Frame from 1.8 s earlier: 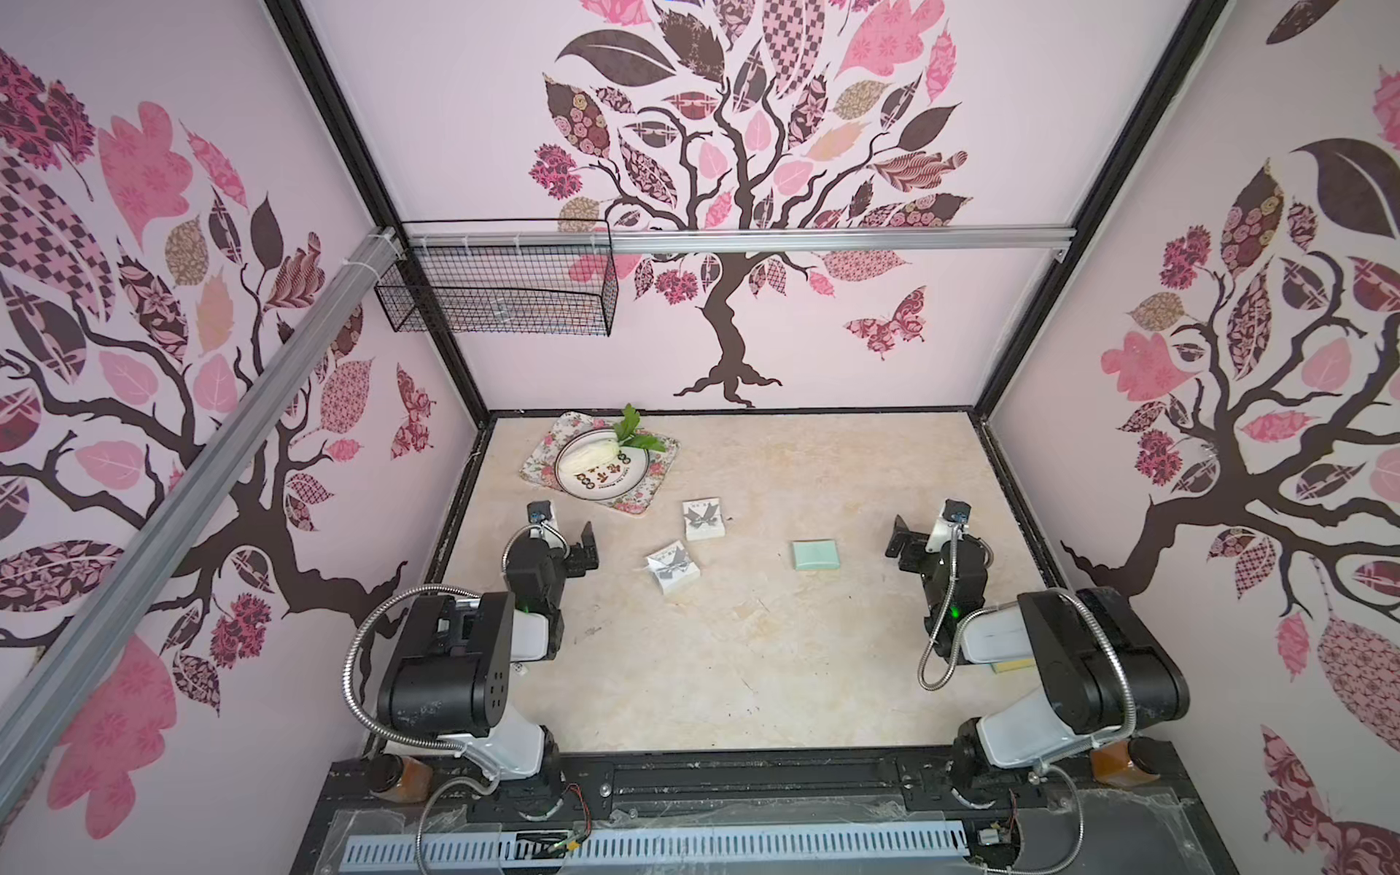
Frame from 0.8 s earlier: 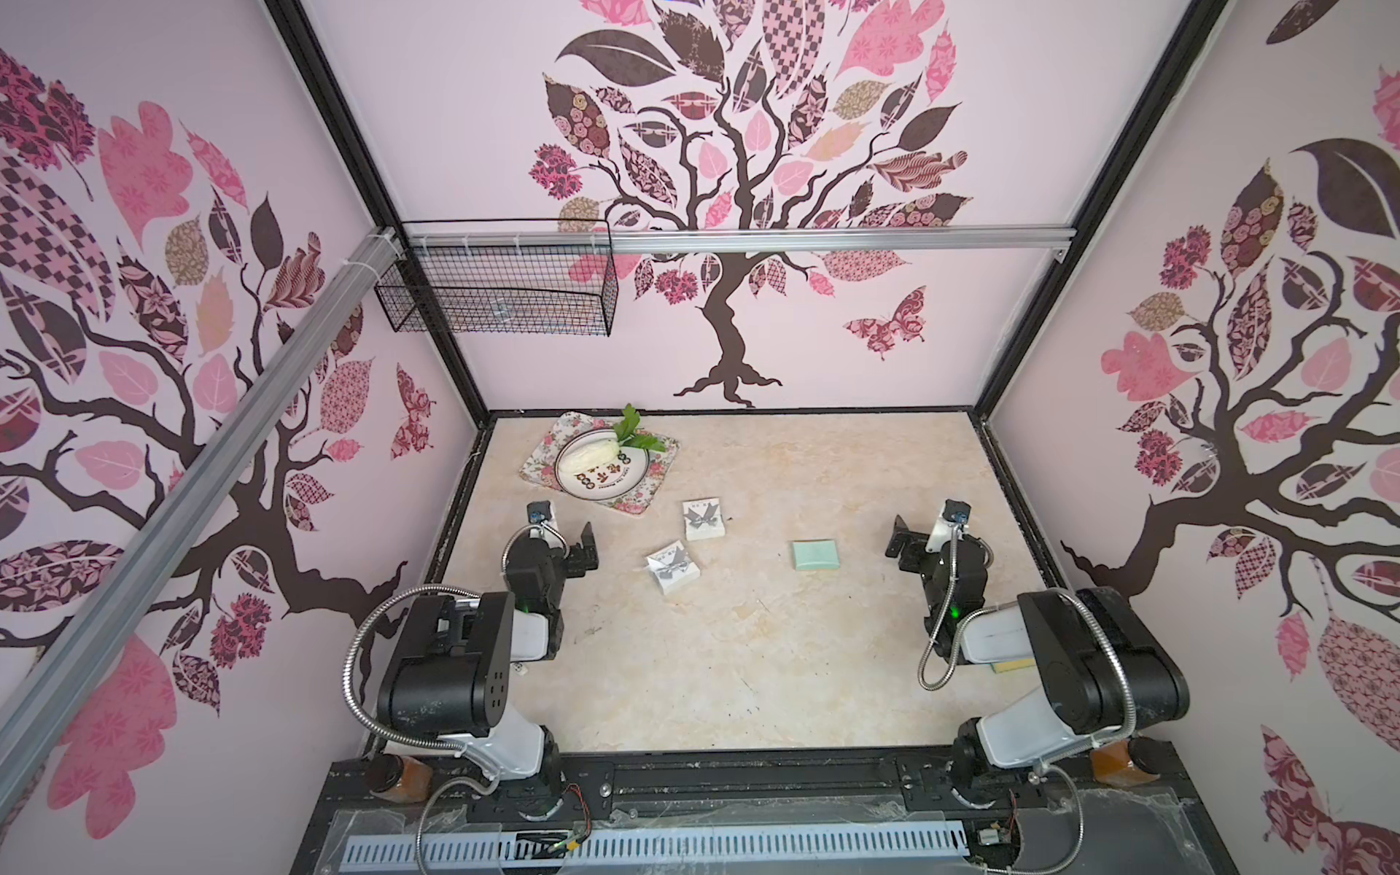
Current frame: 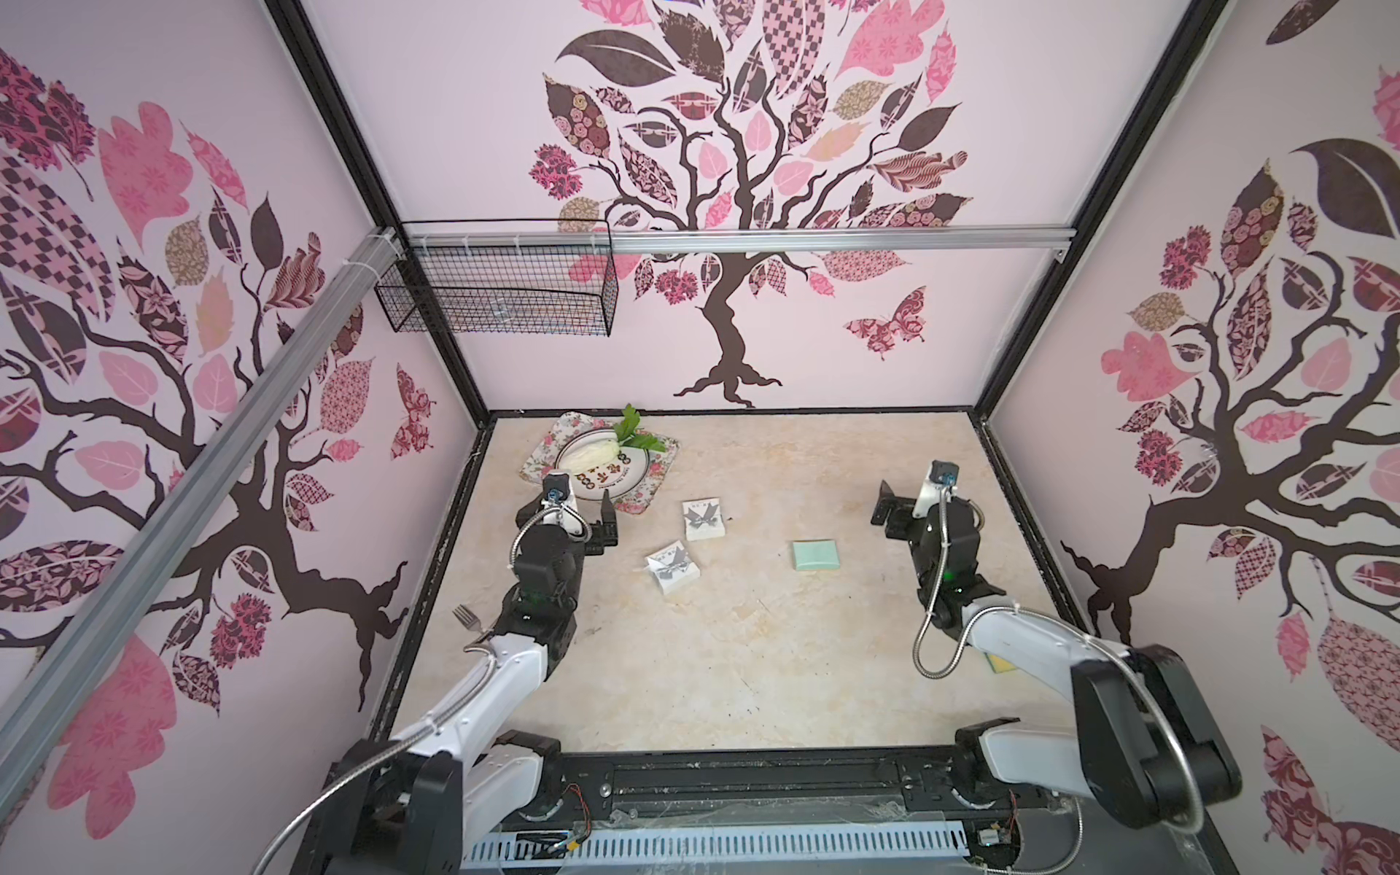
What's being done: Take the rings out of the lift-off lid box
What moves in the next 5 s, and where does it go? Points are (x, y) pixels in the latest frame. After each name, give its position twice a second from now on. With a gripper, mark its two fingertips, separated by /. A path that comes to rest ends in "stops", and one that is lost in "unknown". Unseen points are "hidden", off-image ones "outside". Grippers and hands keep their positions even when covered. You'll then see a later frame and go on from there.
mint green box lid: (816, 556) (816, 556) (816, 556) hidden hidden hidden (801, 551) (791, 572) (785, 589) stops
left gripper: (606, 490)/(536, 497) (697, 571)/(653, 539) (731, 613)/(695, 565) (731, 622)/(693, 574) (732, 623)/(695, 575) (733, 623)/(696, 575) (733, 625)/(694, 578) (745, 628)/(709, 580) (767, 625)/(738, 574) (777, 615)/(753, 571) (779, 608)/(757, 573)
right gripper: (882, 481)/(952, 490) (841, 516)/(864, 537) (809, 536)/(813, 565) (793, 538)/(798, 568) (791, 538)/(795, 570) (793, 540)/(797, 572) (789, 542)/(794, 567) (779, 566)/(781, 583) (774, 583)/(773, 596) stops

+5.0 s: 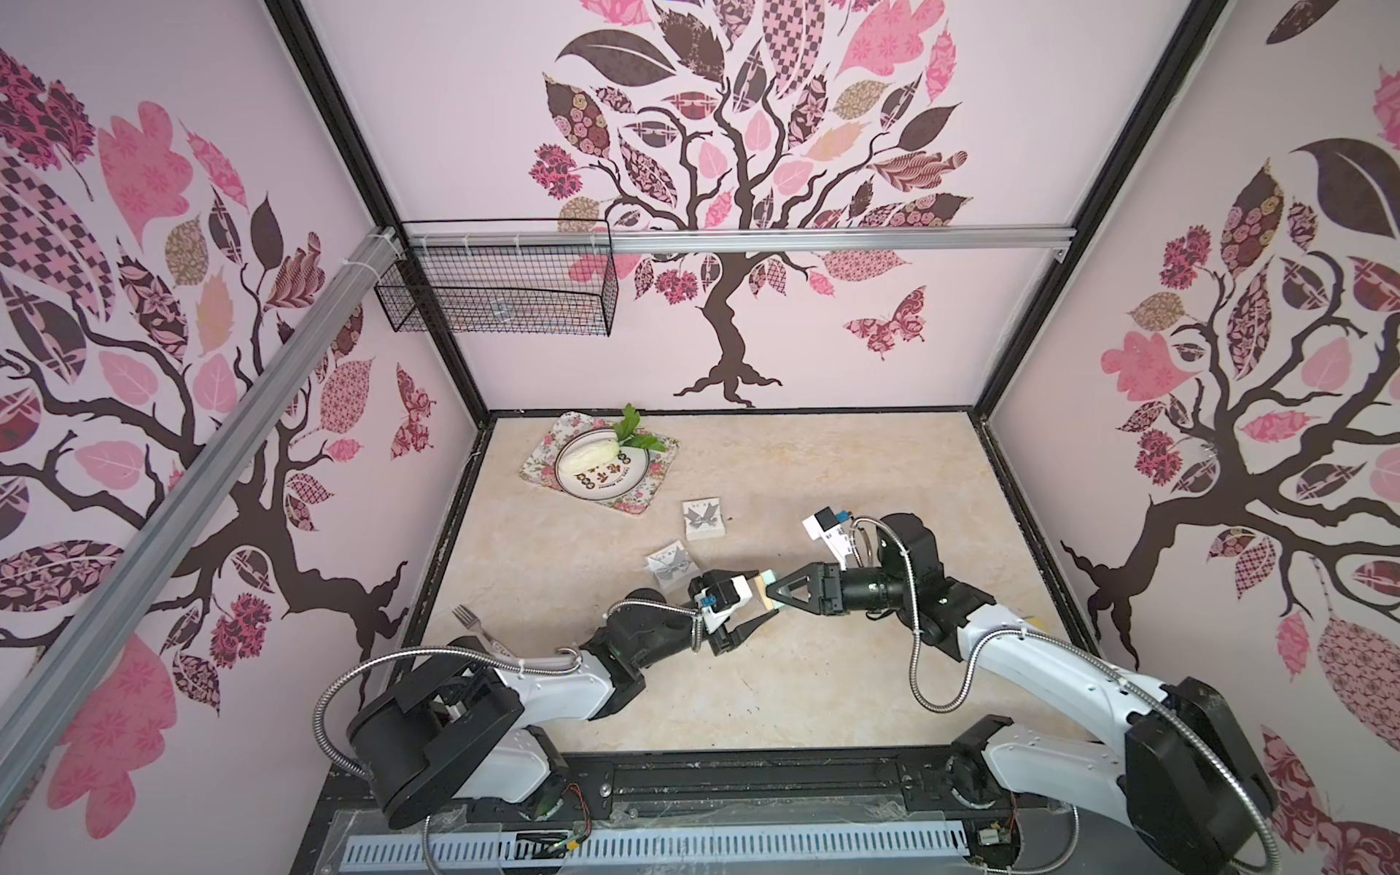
mint green box lid: (783, 588) (783, 588) (783, 588) (787, 586) (791, 584) (803, 578) (825, 560) hidden (851, 536) stops
right gripper: (772, 582)/(770, 595) (772, 582)/(770, 595) (772, 582)/(770, 595) (776, 580)/(774, 593) (780, 578)/(778, 591) (793, 571)/(790, 586) (815, 552)/(813, 570) (837, 522)/(835, 549) (832, 519)/(830, 547) (826, 524)/(836, 554) (823, 547)/(829, 563)

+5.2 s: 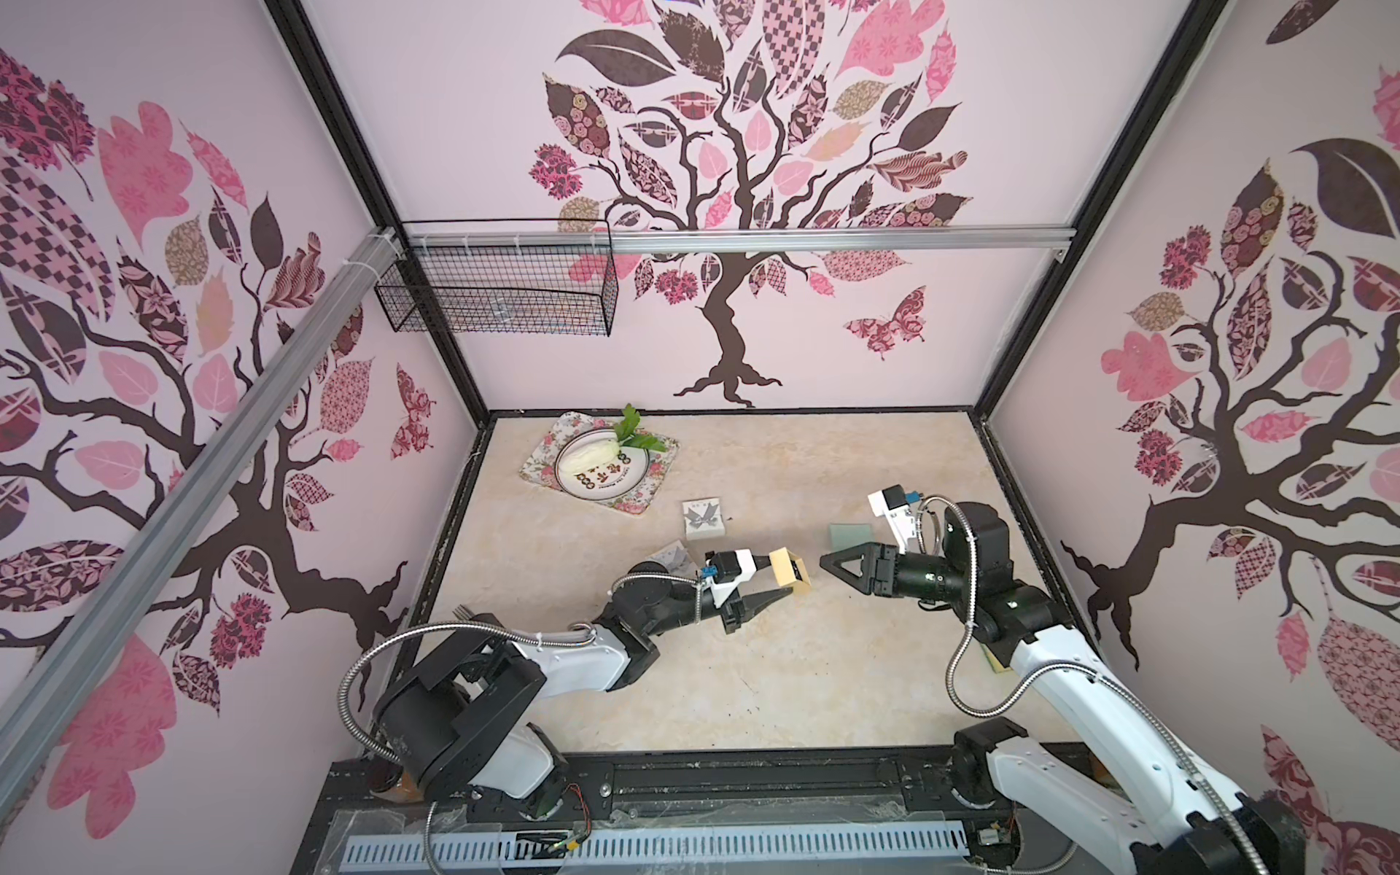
tan box base with black insert: (787, 569) (787, 562) (790, 562) (795, 563) (800, 564) (801, 589) (803, 619) stops
left gripper: (792, 588)/(777, 558) (794, 582)/(777, 551) (796, 584)/(777, 551) (789, 588)/(764, 543) (782, 592)/(751, 535) (759, 602)/(725, 551) (732, 614)/(697, 573) (740, 616)/(705, 581) (758, 616)/(721, 585) (775, 615)/(738, 590) (788, 614)/(753, 594)
right gripper: (822, 558)/(825, 567) (809, 562)/(812, 569) (796, 562)/(798, 571) (806, 563)/(808, 572) (816, 564)/(818, 573) (817, 587)/(819, 597) (816, 616)/(818, 626) (819, 622)/(822, 633) stops

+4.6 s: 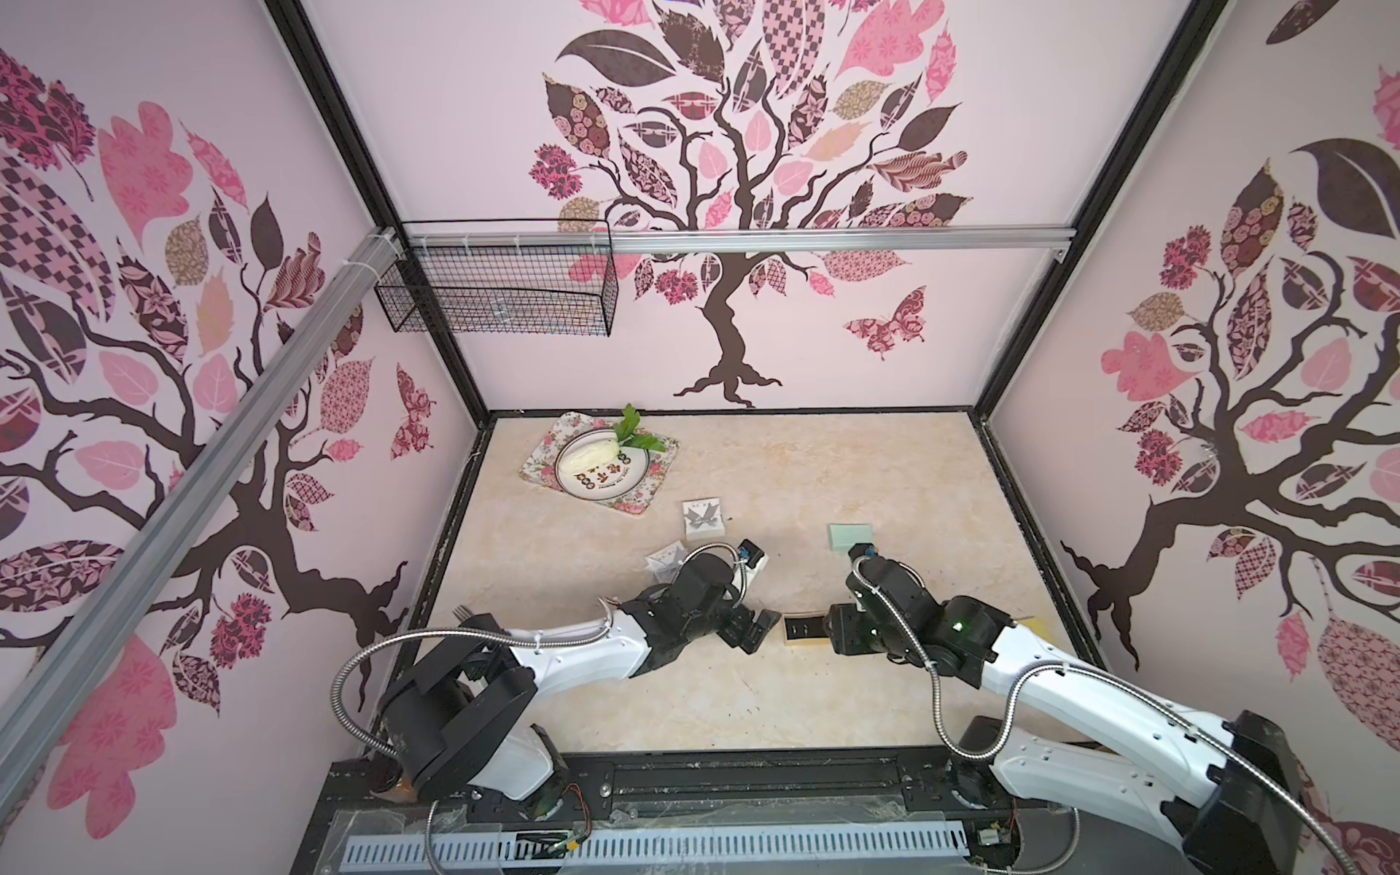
left gripper: (779, 615)/(742, 591) (790, 614)/(756, 595) (801, 612)/(770, 599) (798, 614)/(770, 602) (796, 615)/(770, 604) (796, 615)/(770, 604) (796, 615)/(770, 604) (796, 615)/(770, 604) (798, 609)/(771, 600) (793, 611)/(767, 604) (788, 620)/(763, 611)
right gripper: (829, 623)/(833, 637) (818, 623)/(822, 637) (807, 623)/(812, 637) (802, 622)/(806, 635) stops

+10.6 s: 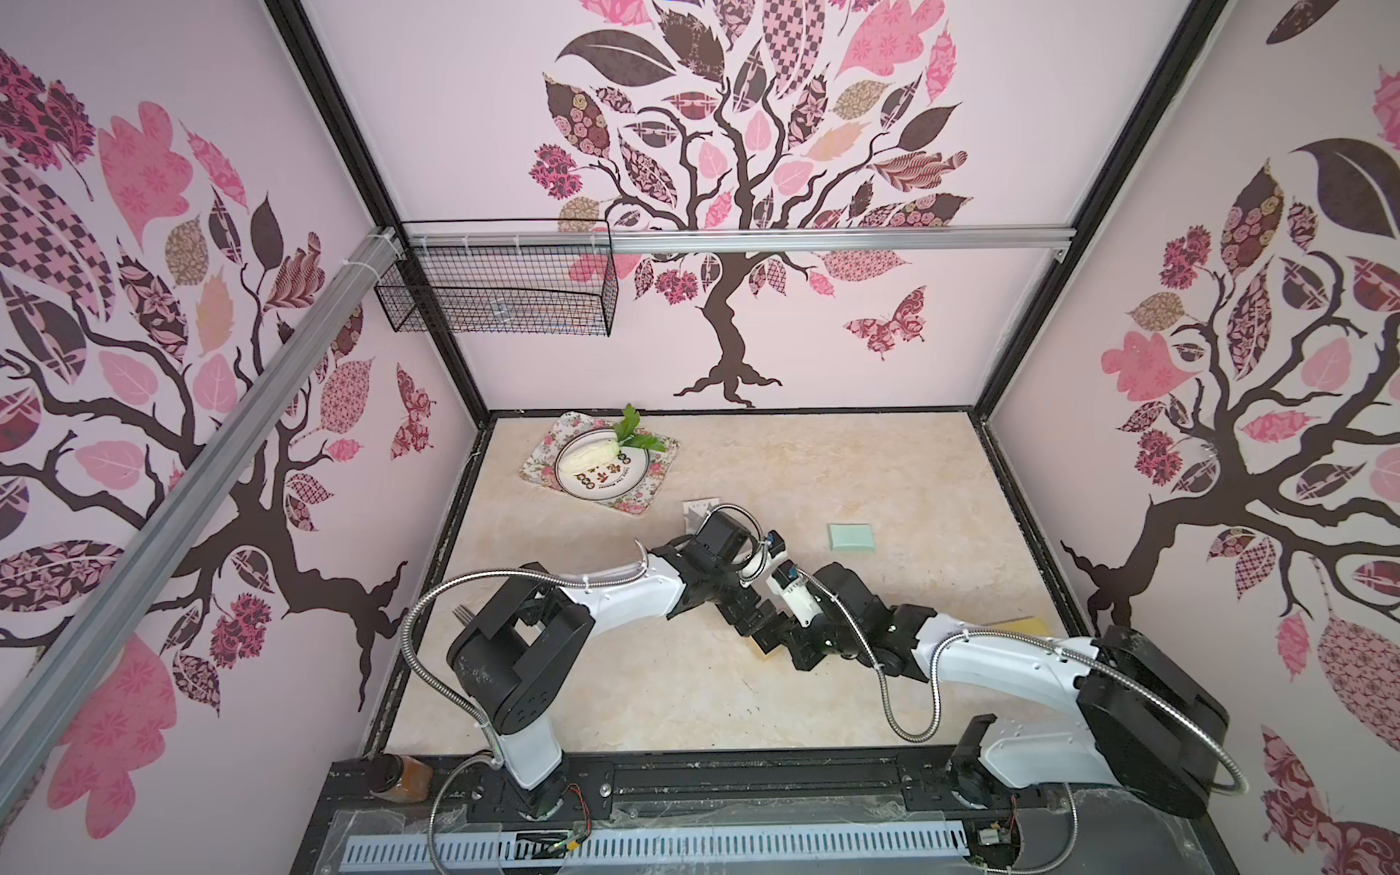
left gripper: (768, 621)/(750, 612) (763, 626)/(748, 617) (763, 630)/(748, 619) (766, 631)/(751, 621) (769, 632)/(754, 623) (771, 632)/(756, 623) (772, 632)/(757, 624) (771, 632)/(755, 625) (773, 633)/(758, 628) (782, 635)/(765, 633) (787, 637)/(770, 637)
right gripper: (783, 630)/(790, 643) (783, 630)/(790, 643) (783, 630)/(790, 643) (783, 630)/(790, 642) (783, 630)/(790, 641) (785, 628)/(791, 638) (790, 626)/(794, 634) (802, 626)/(806, 633) (810, 633)/(814, 640) (811, 652)/(815, 658) (812, 663)/(816, 669)

